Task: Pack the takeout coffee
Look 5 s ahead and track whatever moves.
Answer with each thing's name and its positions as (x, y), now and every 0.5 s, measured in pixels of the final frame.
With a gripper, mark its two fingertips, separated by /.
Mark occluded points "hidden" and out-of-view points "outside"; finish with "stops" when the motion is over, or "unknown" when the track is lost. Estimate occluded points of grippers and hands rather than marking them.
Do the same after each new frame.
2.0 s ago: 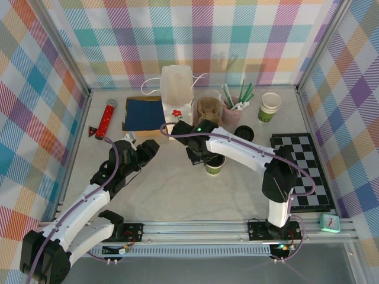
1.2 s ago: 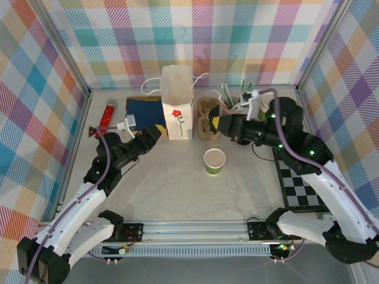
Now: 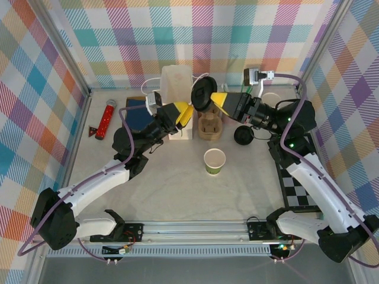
black plastic cup lid: (204, 93) (203, 92) (202, 91) (201, 93) (202, 94) (204, 96) (207, 102) (208, 119) (208, 142) (210, 151) (212, 154)
robot's left gripper: (192, 107)/(188, 104) (192, 104)/(186, 102) (193, 105)/(188, 102) (193, 105)/(189, 102) (193, 103)/(191, 102) (193, 103)/(192, 103) (196, 107)/(195, 106) (197, 116)/(196, 115) (197, 145)/(197, 144) (200, 152)/(201, 151) (203, 156)/(203, 155)
robot's right gripper: (214, 95)/(213, 95) (214, 92)/(213, 92) (212, 91)/(210, 91) (210, 93)/(209, 93) (211, 97)/(210, 97) (213, 101)/(212, 102) (216, 105)/(216, 107) (236, 116)/(246, 120) (237, 120)/(250, 125) stops

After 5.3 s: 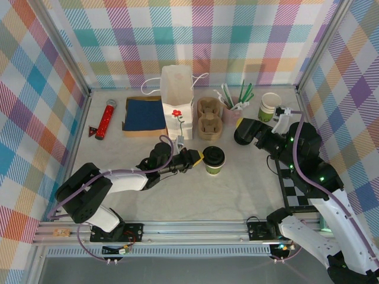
robot's right gripper: (239, 120)/(251, 125) (239, 121)/(251, 126) (239, 121)/(251, 126) (239, 122)/(251, 126) (239, 121)/(250, 126) (239, 122)/(250, 126) (236, 123)/(250, 128) (231, 133)/(247, 139) (222, 149)/(236, 153) (220, 152)/(230, 155) (220, 152)/(226, 154)

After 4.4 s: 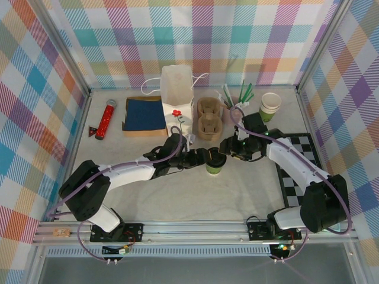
black plastic cup lid: (216, 157) (215, 156) (215, 156) (215, 156) (215, 156) (216, 157) (220, 157) stops
green paper cup: (214, 162) (214, 161) (214, 161) (214, 161) (214, 161) (216, 162) (219, 162) stops
robot's left gripper: (201, 160)/(211, 157) (204, 159)/(210, 157) (205, 158)/(211, 156) (204, 159)/(210, 157) (204, 159)/(210, 157) (204, 159)/(210, 157) (207, 154)/(213, 153) (207, 152)/(217, 150) (206, 139)/(217, 138) (201, 148)/(212, 146) (203, 151)/(215, 151)
robot's right gripper: (221, 151)/(231, 155) (220, 152)/(227, 155) (220, 151)/(225, 153) (220, 154)/(225, 155) (220, 154)/(226, 157) (223, 154)/(228, 156) (226, 158)/(232, 160) (227, 160)/(235, 162) (229, 162)/(238, 165) (226, 156)/(235, 158) (228, 154)/(238, 157)

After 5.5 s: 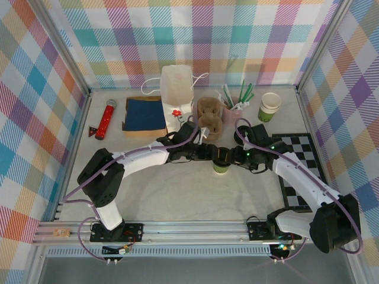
black plastic cup lid: (223, 157) (224, 155) (230, 154) (236, 154) stops
green paper cup: (222, 162) (223, 159) (229, 158) (235, 158) stops
robot's left gripper: (208, 156)/(218, 155) (213, 154)/(220, 154) (220, 155)/(226, 154) (226, 154)/(233, 154) (223, 153)/(235, 152) (200, 130)/(213, 127) (153, 148)/(164, 142) (145, 153)/(156, 146) stops
robot's right gripper: (229, 159)/(238, 163) (231, 157)/(237, 160) (239, 154)/(245, 157) (245, 155)/(253, 159) (246, 148)/(259, 152) (239, 134)/(253, 133) (209, 138)/(218, 128) (201, 139)/(207, 131) (202, 139)/(207, 130) (203, 136)/(206, 132) (204, 134)/(204, 134)

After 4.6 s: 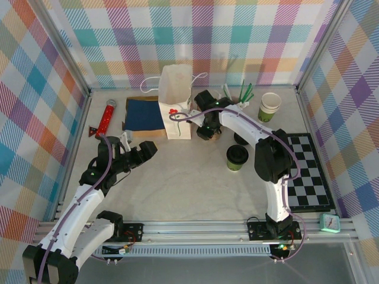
robot's right gripper: (203, 136)/(205, 132) (203, 134)/(204, 134) (202, 135)/(205, 129) (200, 136)/(204, 130) (201, 135)/(203, 132) (202, 132)/(202, 132) (204, 121)/(204, 121) (203, 113)/(203, 113) (200, 116)/(200, 115) (201, 135)/(201, 134) (197, 141)/(200, 134)

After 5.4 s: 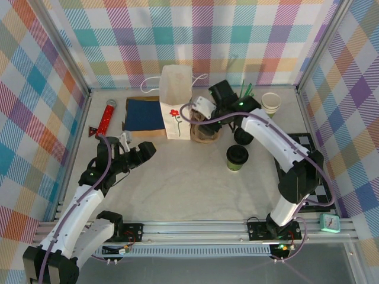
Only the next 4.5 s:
brown cardboard cup carrier: (205, 122) (205, 122) (205, 122) (205, 122) (205, 122) (205, 122) (205, 122) (205, 122) (208, 126) (210, 132)
robot's left gripper: (144, 154)/(155, 147) (143, 153)/(154, 146) (143, 152)/(154, 146) (142, 152)/(153, 146) (142, 151)/(153, 145) (142, 152)/(154, 145) (142, 152)/(154, 145) (142, 152)/(154, 145) (140, 149)/(152, 142) (140, 134)/(152, 126)
robot's right gripper: (202, 129)/(208, 117) (204, 128)/(209, 119) (205, 132)/(208, 119) (203, 127)/(204, 114) (204, 128)/(206, 116) (205, 129)/(207, 117) (205, 128)/(205, 121) (204, 128)/(204, 123) (207, 128)/(208, 123) (210, 139)/(212, 133)

